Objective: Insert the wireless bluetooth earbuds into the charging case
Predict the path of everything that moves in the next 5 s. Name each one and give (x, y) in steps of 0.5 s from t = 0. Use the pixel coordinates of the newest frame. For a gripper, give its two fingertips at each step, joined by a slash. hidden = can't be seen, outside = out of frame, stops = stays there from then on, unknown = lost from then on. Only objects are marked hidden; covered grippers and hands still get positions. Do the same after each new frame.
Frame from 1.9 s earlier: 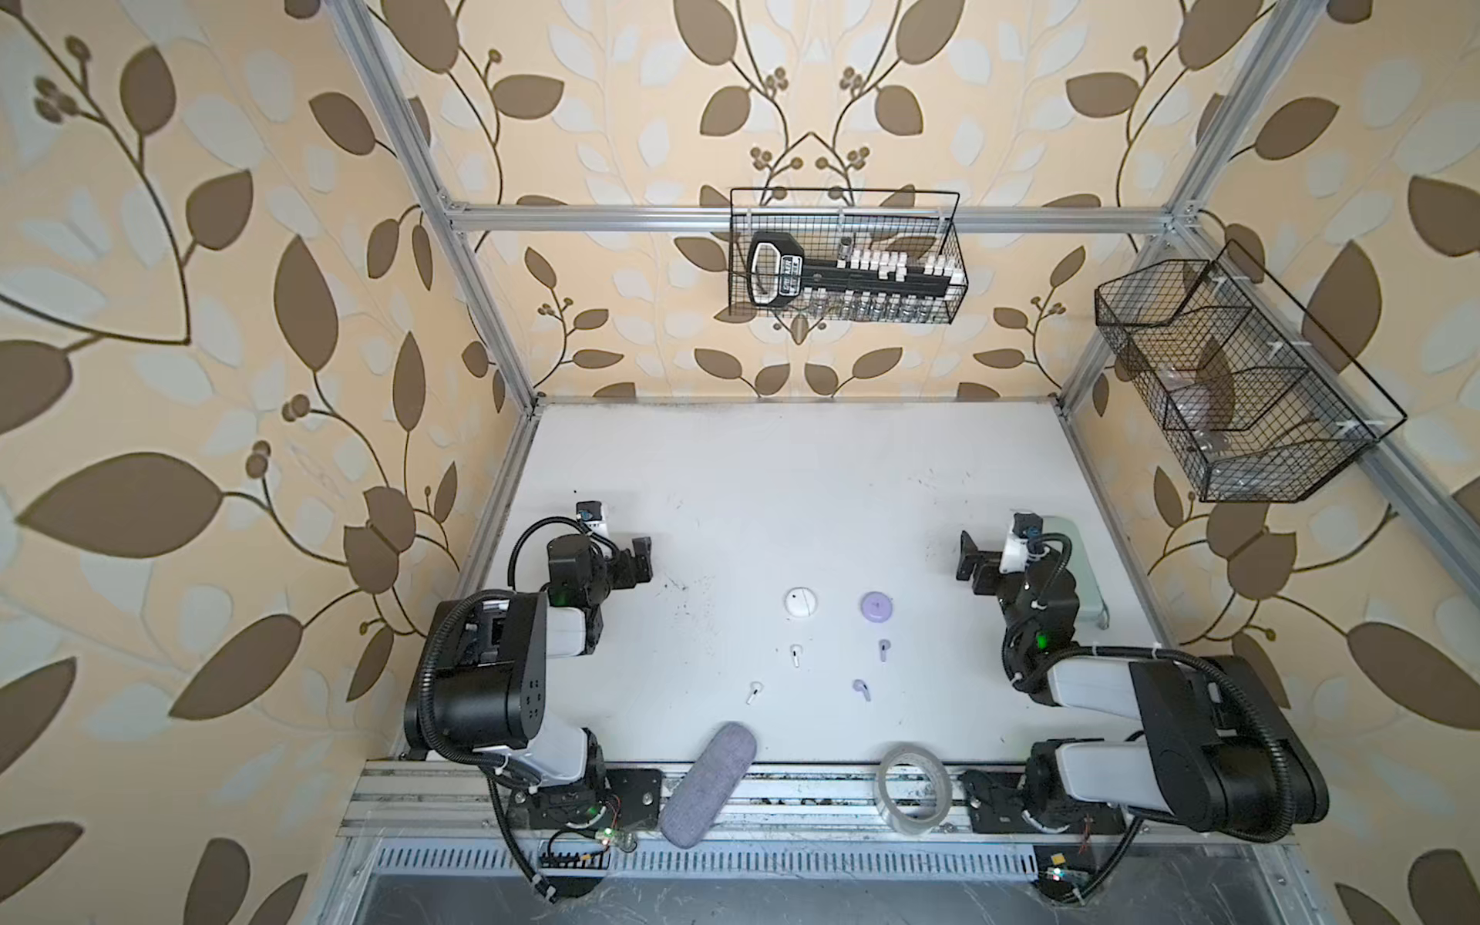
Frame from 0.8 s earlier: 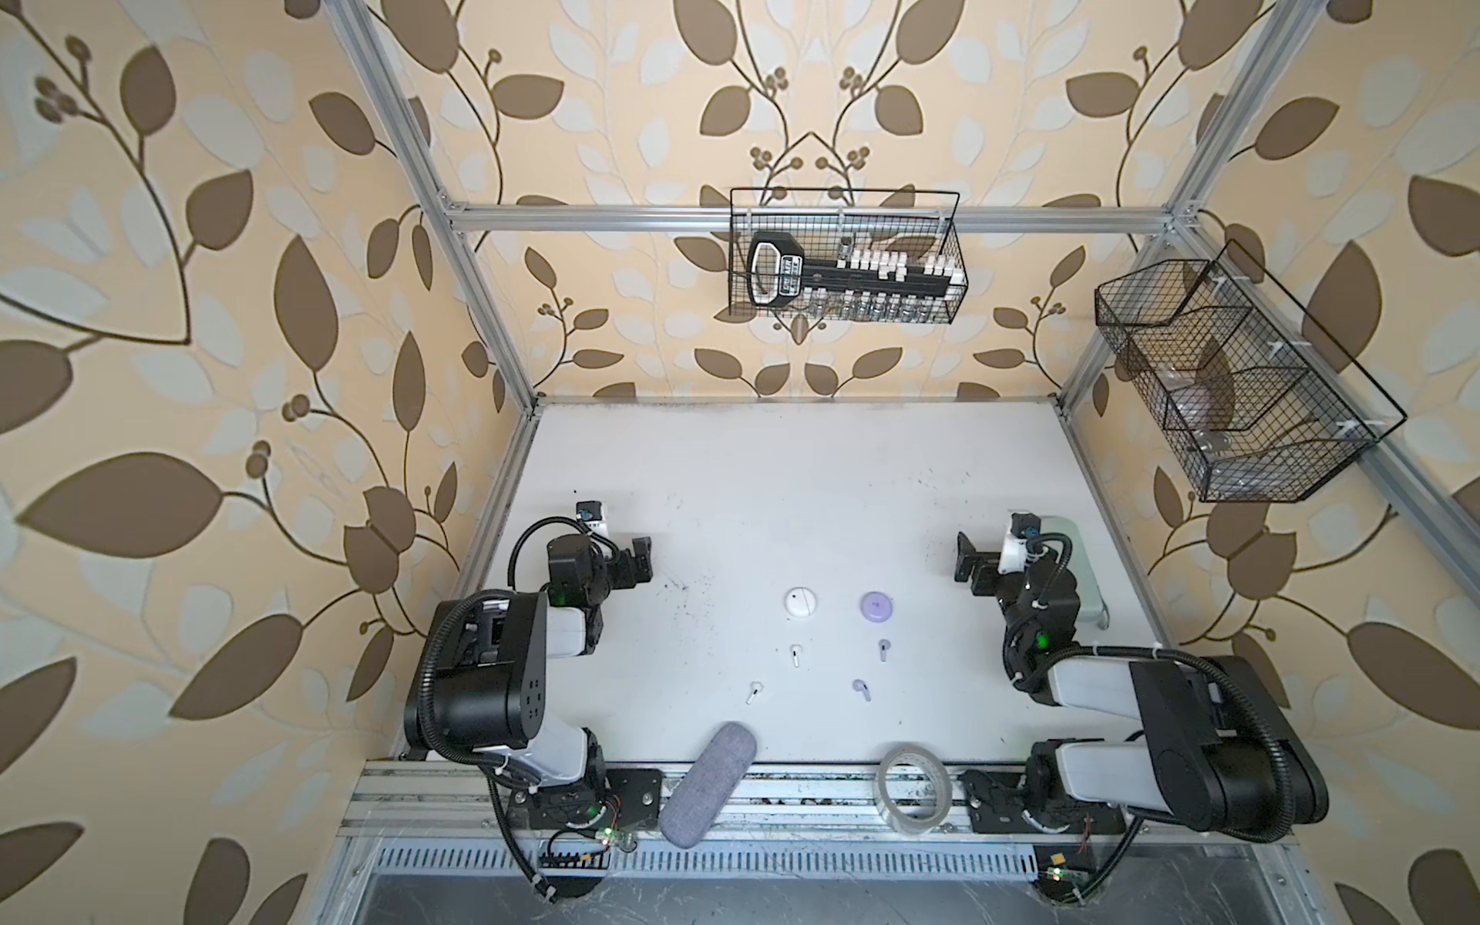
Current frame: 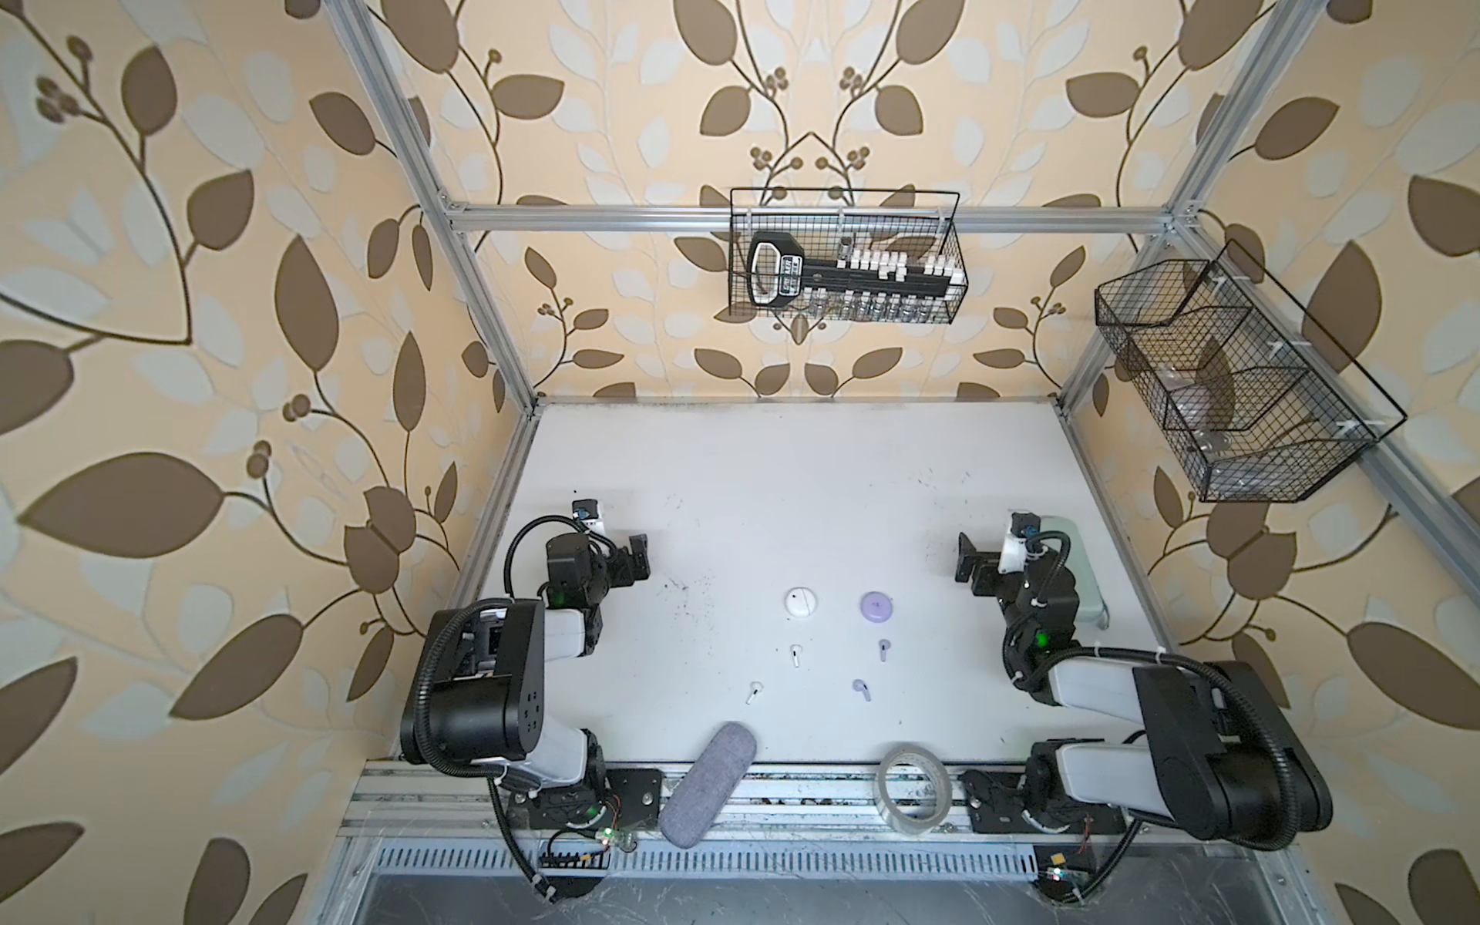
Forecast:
robot's left gripper: (591, 545)/(643, 540) (562, 511)/(619, 499) (615, 494)/(669, 496) (677, 534)/(724, 551) (701, 549)/(745, 573) stops
robot's right gripper: (961, 536)/(1020, 536) (1001, 493)/(1062, 517) (980, 495)/(1035, 519) (881, 543)/(937, 540) (859, 592)/(902, 587) (857, 605)/(896, 602) (859, 614)/(898, 610) (856, 612)/(891, 608) (858, 612)/(892, 608) (857, 609)/(888, 606) (854, 607)/(880, 604)

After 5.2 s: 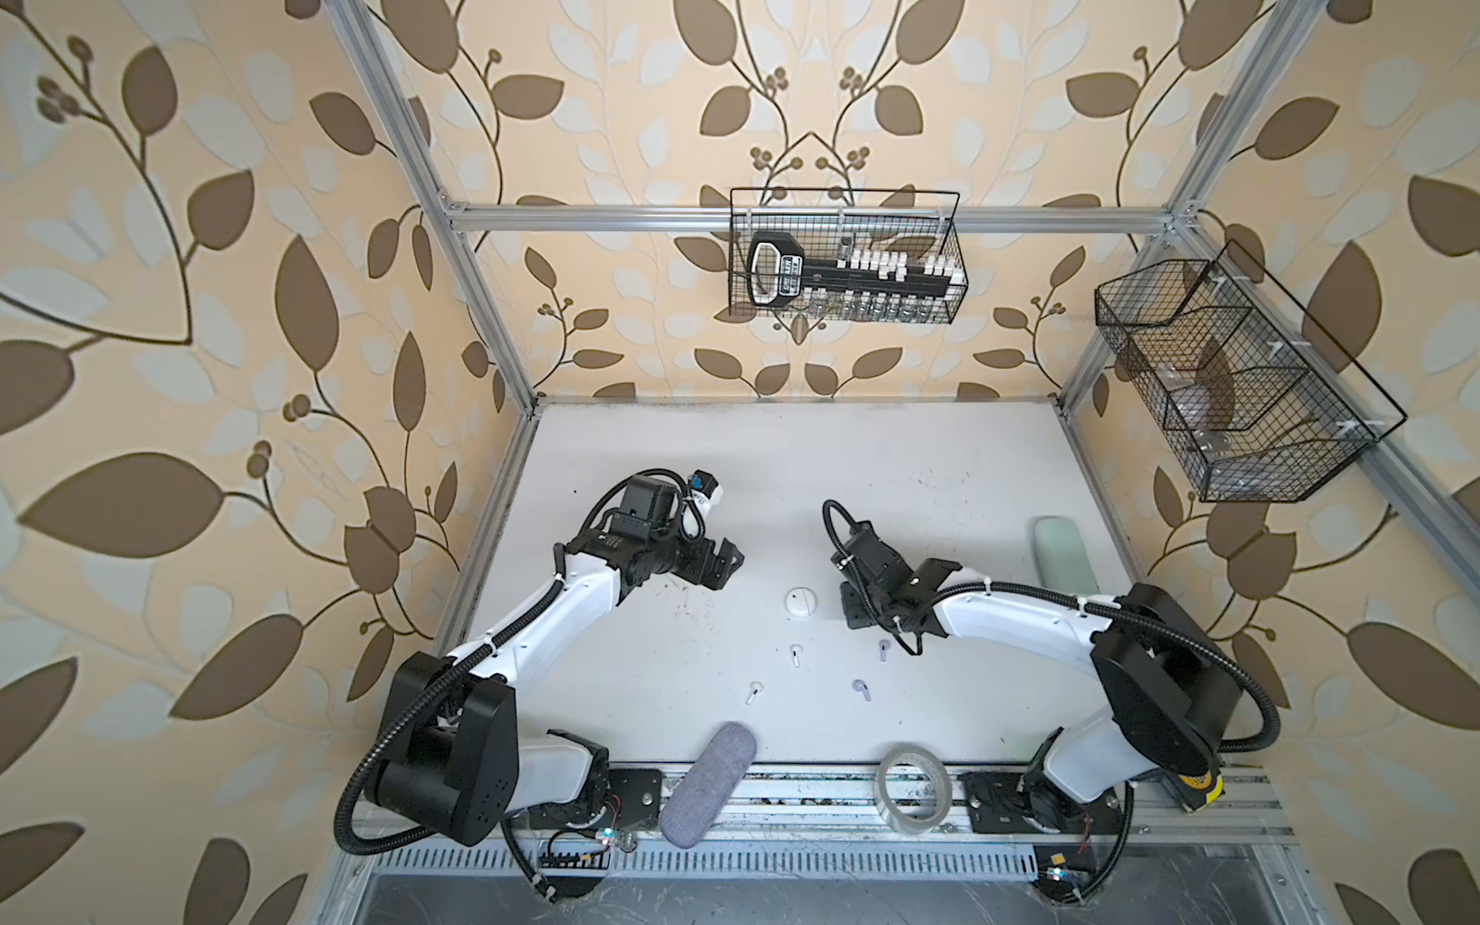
purple charging case: hidden (842, 571) (822, 575) (814, 578) (804, 576) (802, 576) (803, 576) (805, 576) (805, 576) (803, 591) (801, 613)
robot's left gripper: (695, 540)/(741, 561) (741, 523)/(779, 531) (775, 546)/(803, 548) (791, 567)/(814, 567) (795, 574)/(813, 573) (798, 575)/(812, 574) (800, 576)/(809, 576) (804, 577)/(810, 577) (804, 577)/(810, 577) (806, 580)/(813, 580) (802, 608)/(806, 612)
robot's right gripper: (849, 601)/(875, 596) (828, 573)/(853, 562) (806, 586)/(829, 571) (798, 588)/(820, 572) (790, 583)/(811, 566) (788, 582)/(810, 564) (788, 582)/(809, 563) (792, 581)/(813, 562) (790, 582)/(816, 559) (818, 597)/(862, 563) (844, 601)/(886, 591)

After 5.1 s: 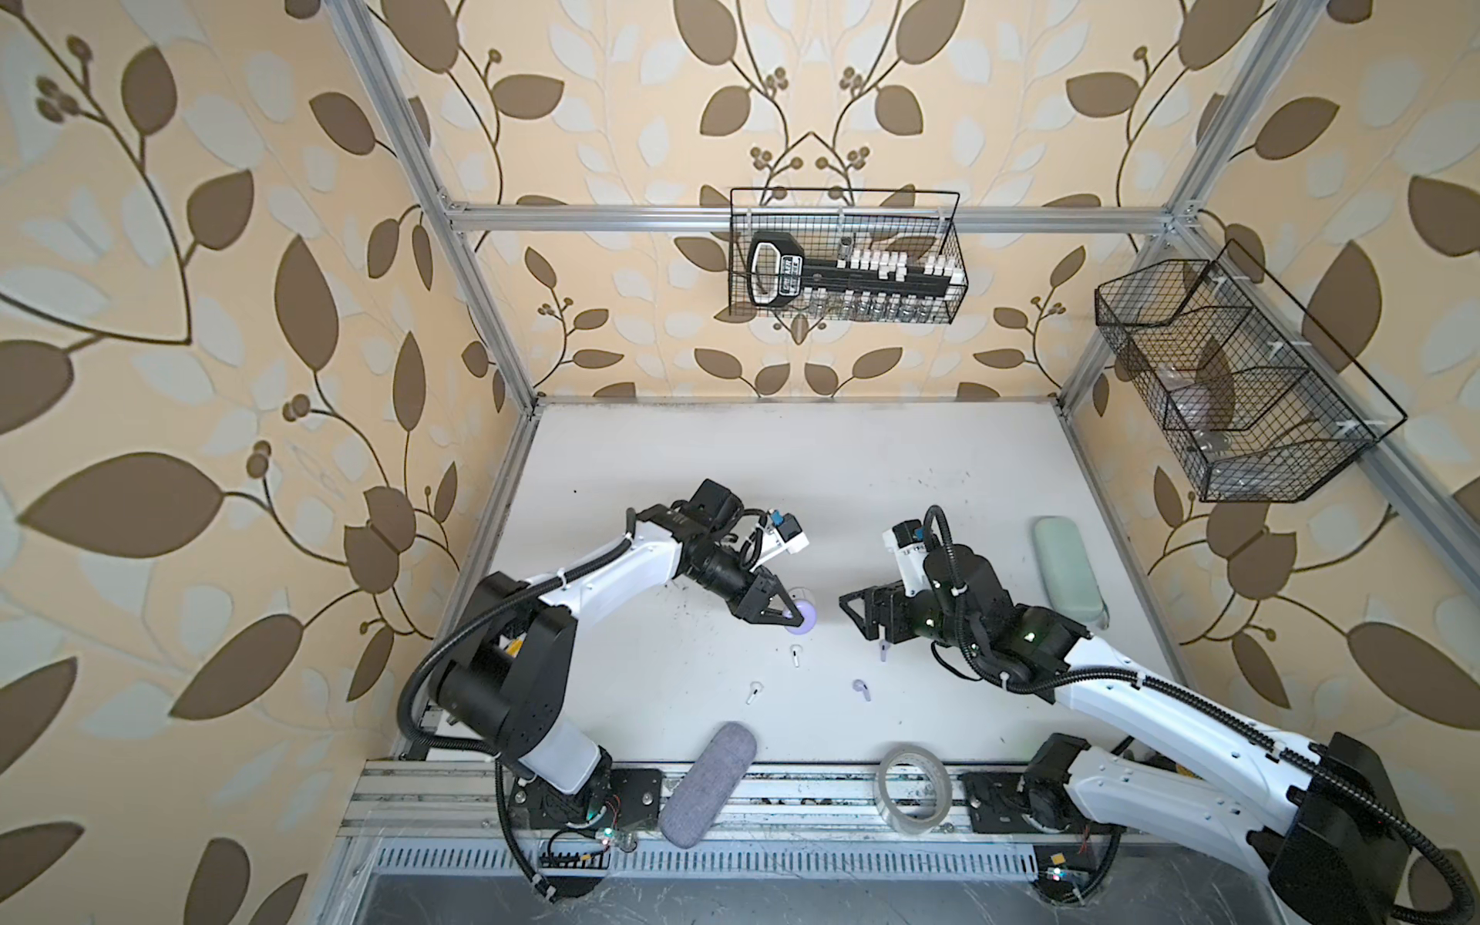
robot's right gripper: (841, 602)/(882, 593) (827, 622)/(866, 610) (821, 616)/(861, 607) (812, 602)/(850, 594) (812, 580)/(850, 577) (817, 576)/(856, 573) (842, 578)/(884, 575) (851, 598)/(893, 593) (865, 639)/(903, 635) stops

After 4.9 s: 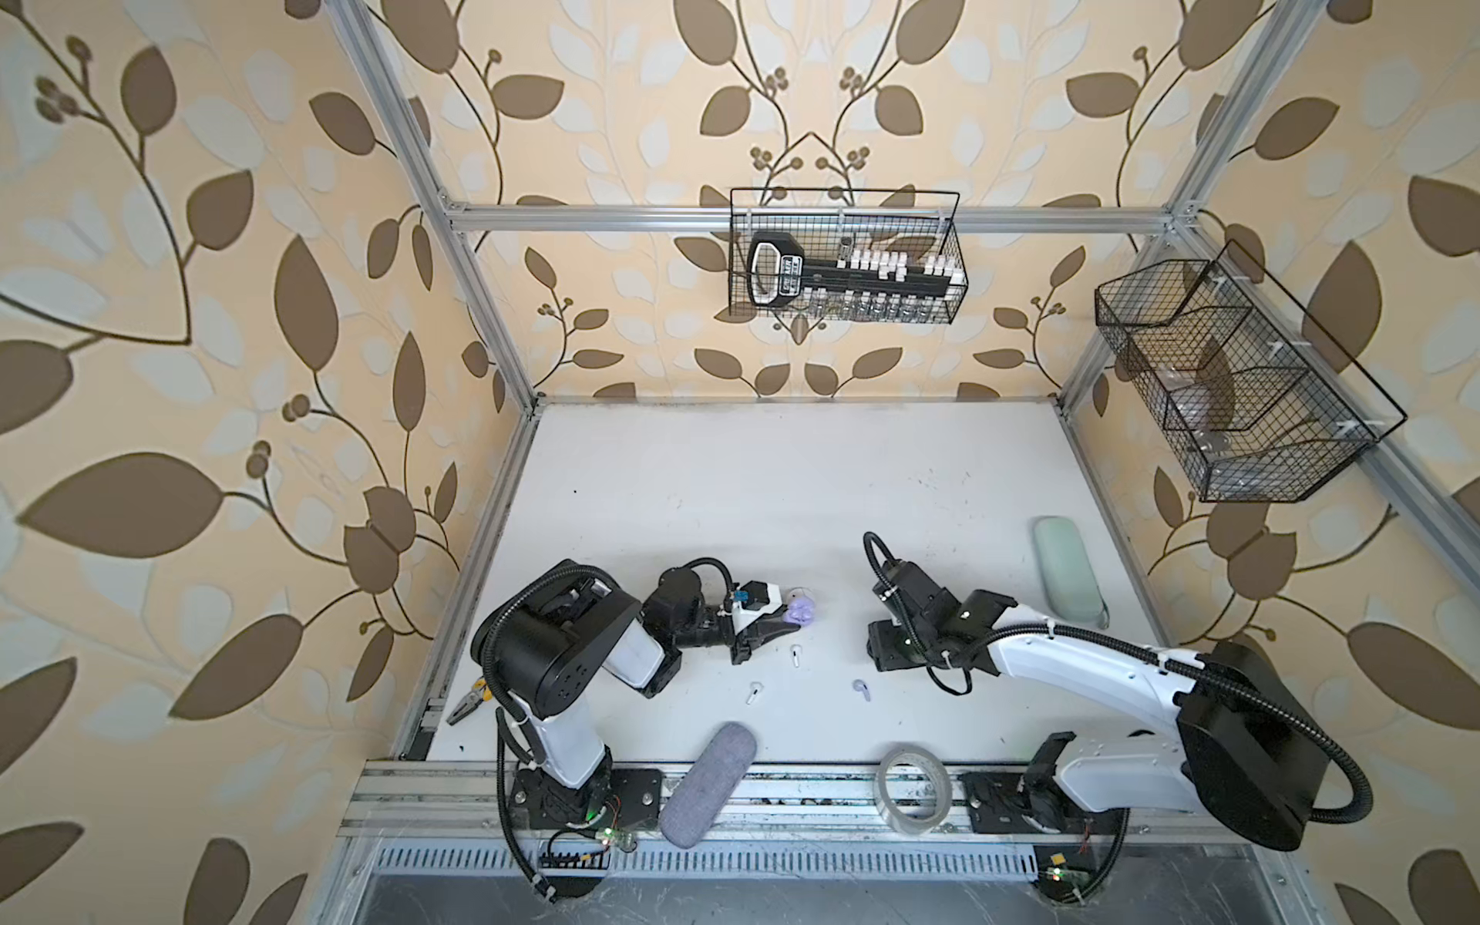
purple charging case: (798, 610) (800, 597) (798, 594) (798, 598) (797, 601) (795, 601) (796, 602) (798, 604) (801, 602) (816, 590) (823, 571)
robot's left gripper: (795, 613)/(798, 626) (797, 598)/(800, 610) (795, 595)/(799, 608) (794, 598)/(797, 611) (794, 601)/(797, 614) (793, 602)/(797, 615) (794, 602)/(797, 615) (793, 604)/(797, 616) (797, 606)/(800, 619) (814, 588)/(817, 600) (821, 572)/(825, 583)
robot's right gripper: (869, 650)/(901, 646) (867, 649)/(896, 645) (867, 649)/(891, 646) (863, 647)/(886, 643) (869, 648)/(891, 643) (872, 647)/(890, 643) (872, 649)/(886, 645) (874, 648)/(884, 646) (873, 641)/(881, 639) (864, 608)/(871, 606) (860, 575)/(867, 574)

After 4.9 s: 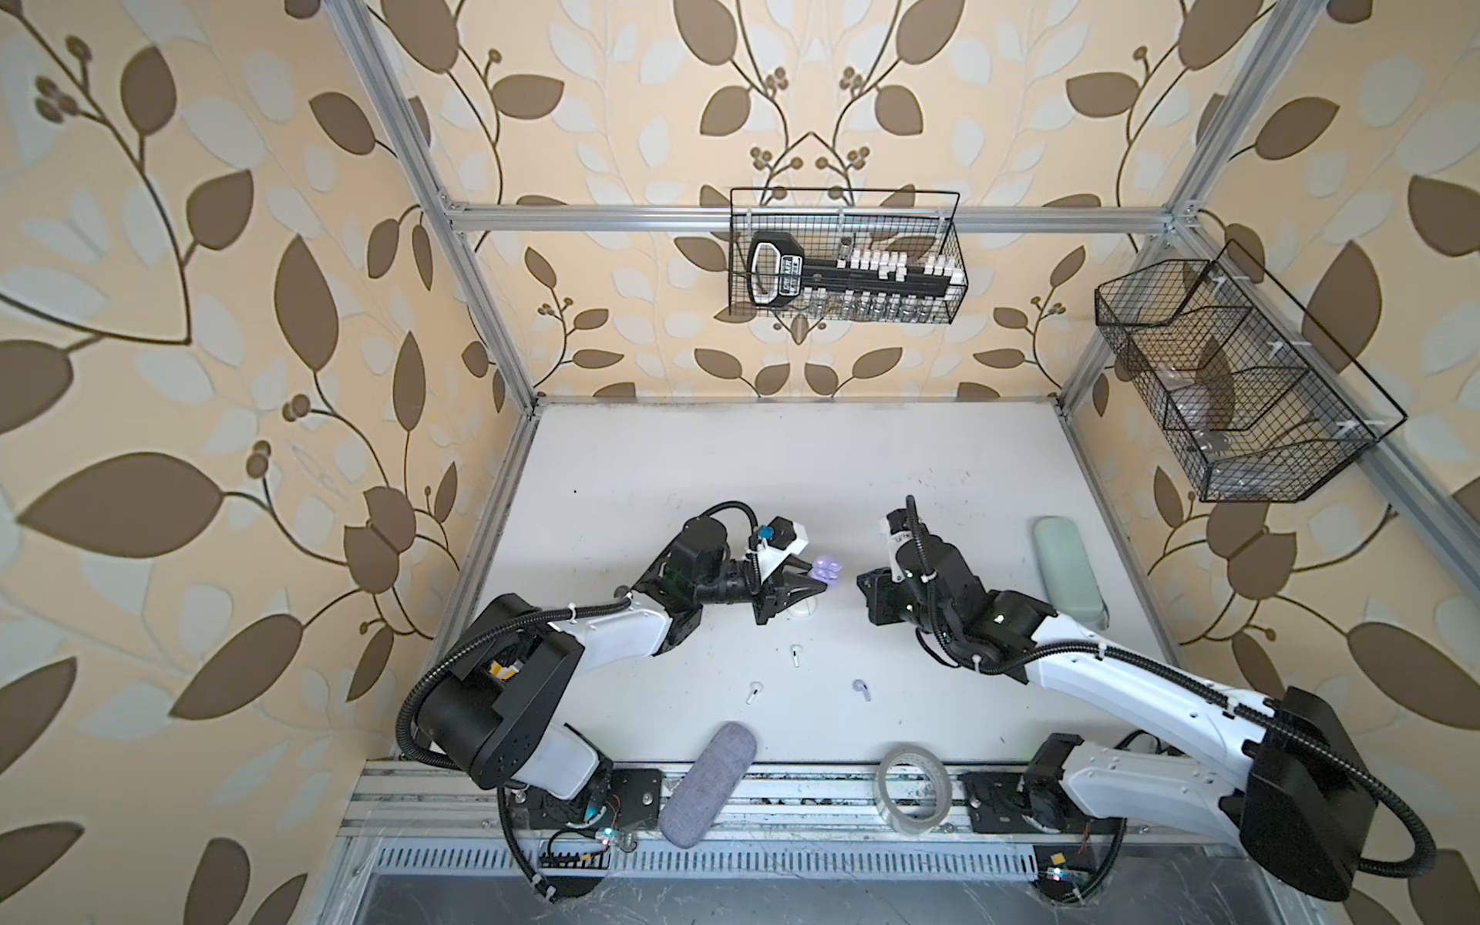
purple earbud: hidden (858, 557) (842, 555) (839, 553) (832, 553) (826, 555) stops
robot's right gripper: (859, 581)/(867, 581) (860, 558)/(867, 558) (843, 558)/(850, 557) (842, 555)/(849, 554) (835, 555)/(842, 554) (827, 557)/(833, 556) stops

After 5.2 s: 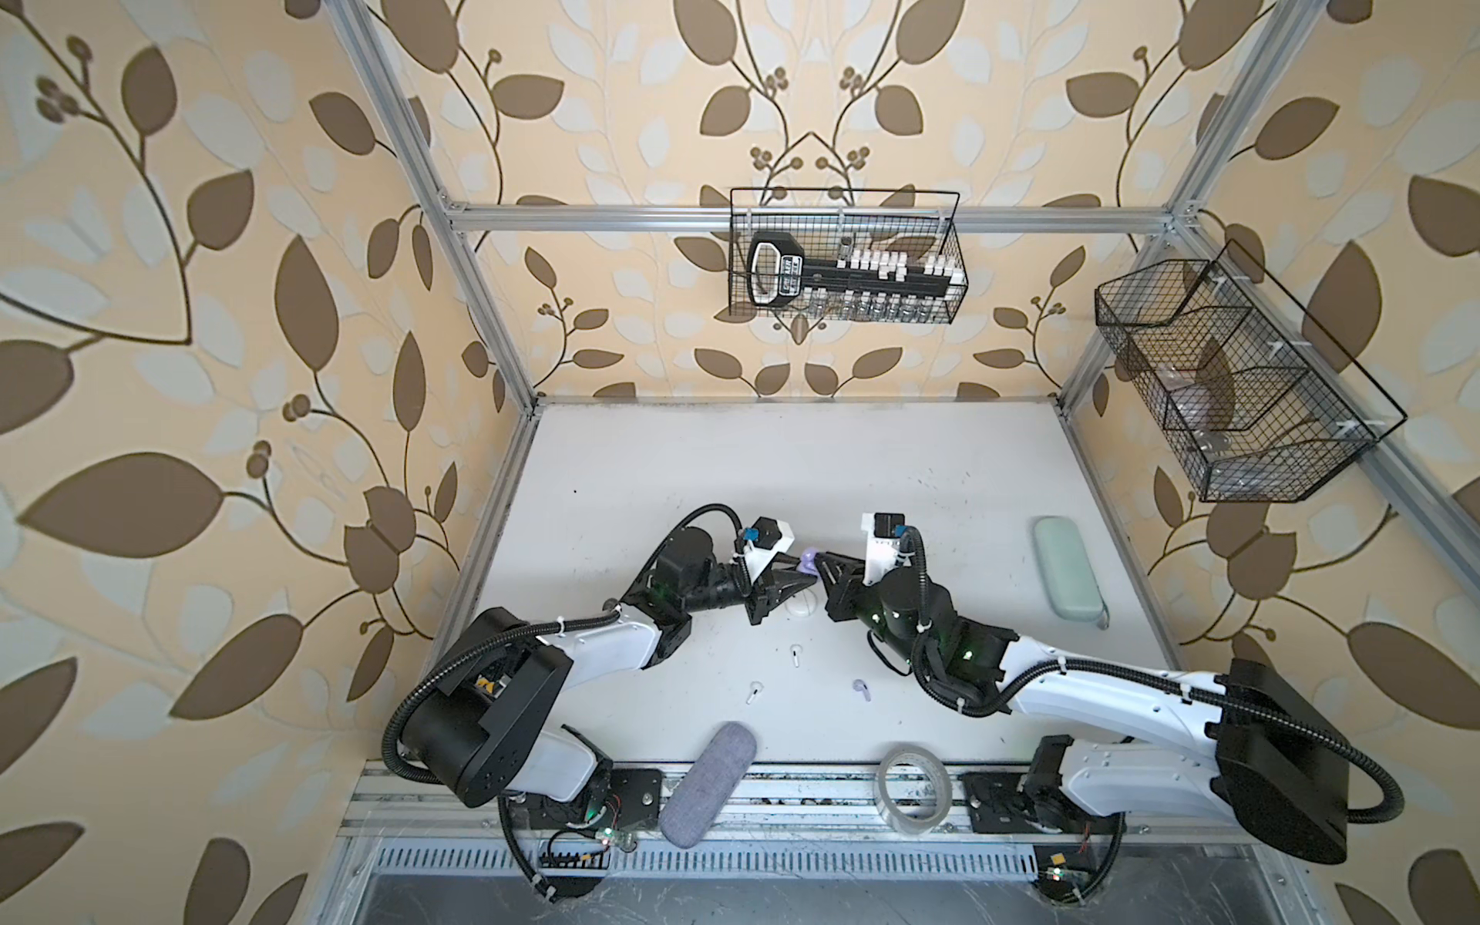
purple earbud: (814, 557) (812, 560) (809, 560) (809, 560) (807, 560) (808, 560) (809, 561) (811, 563) (813, 568) (814, 579) (814, 587)
robot's left gripper: (809, 566)/(814, 577) (807, 567)/(812, 578) (806, 566)/(811, 577) (804, 565)/(809, 577) (804, 566)/(809, 577) (804, 566)/(809, 577) (804, 565)/(810, 576) (804, 565)/(810, 577) (805, 569)/(809, 582) (807, 580)/(811, 593) (809, 598)/(812, 611)
robot's right gripper: (818, 558)/(824, 557) (814, 562)/(821, 561) (813, 561)/(820, 561) (810, 562)/(819, 562) (807, 562)/(821, 562) (809, 561)/(824, 561) (812, 561)/(830, 561) (819, 568)/(846, 567) (833, 594)/(867, 591) (841, 625)/(875, 619) (846, 657)/(872, 650)

